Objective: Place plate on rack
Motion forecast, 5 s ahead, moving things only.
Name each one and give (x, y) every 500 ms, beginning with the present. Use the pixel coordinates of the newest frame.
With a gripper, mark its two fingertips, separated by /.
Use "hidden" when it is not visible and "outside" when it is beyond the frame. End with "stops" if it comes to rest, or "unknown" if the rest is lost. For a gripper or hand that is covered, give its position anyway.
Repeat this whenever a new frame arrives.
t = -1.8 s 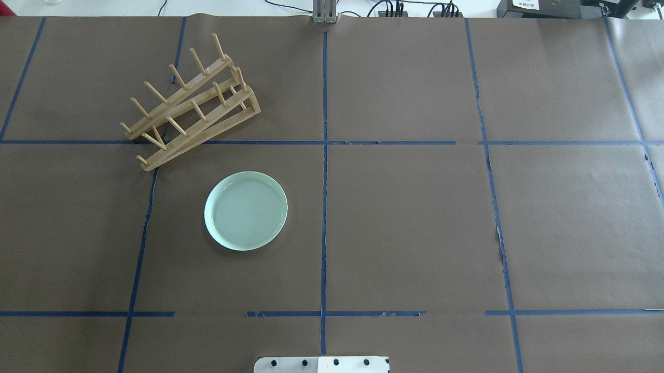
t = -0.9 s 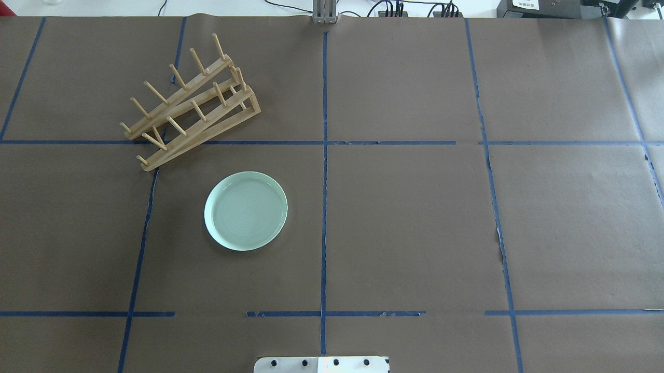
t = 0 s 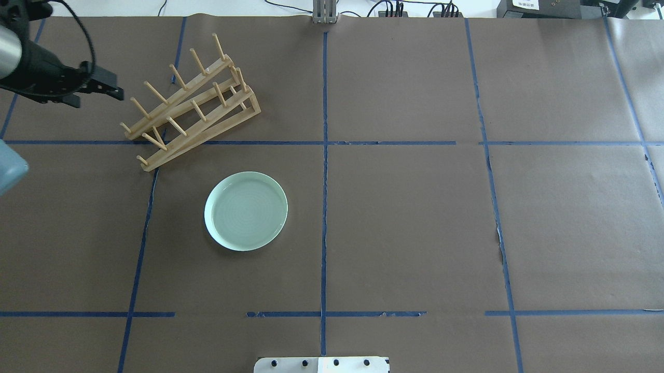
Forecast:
pale green plate: (246, 211) (246, 211) (246, 211) (246, 211) (247, 214) (257, 208) (274, 165) (281, 93) (256, 31) (220, 22) (196, 26)
robot's left gripper: (78, 103)/(119, 97) (197, 143)/(241, 129) (260, 186)/(298, 172) (267, 209)/(299, 198) (279, 208)/(290, 204) (290, 200)/(291, 200) (307, 143)/(308, 143) (306, 47)/(307, 46) outside outside outside

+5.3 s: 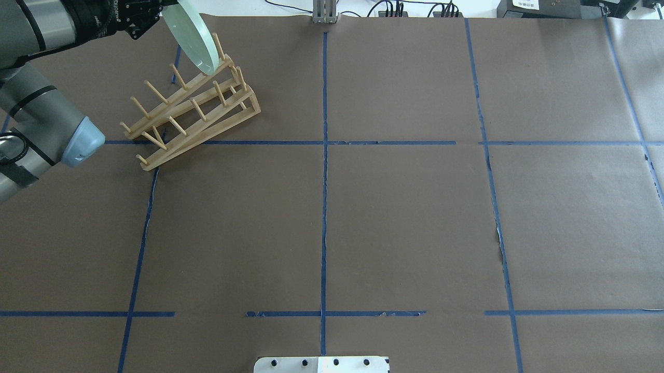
pale green plate: (191, 34) (192, 16) (197, 25) (206, 44) (216, 55) stops
robot's left gripper: outside outside outside (197, 9)/(197, 8) (200, 27)/(203, 16) (187, 59)/(208, 29) (130, 91)/(169, 76) (24, 96)/(68, 103) outside outside outside

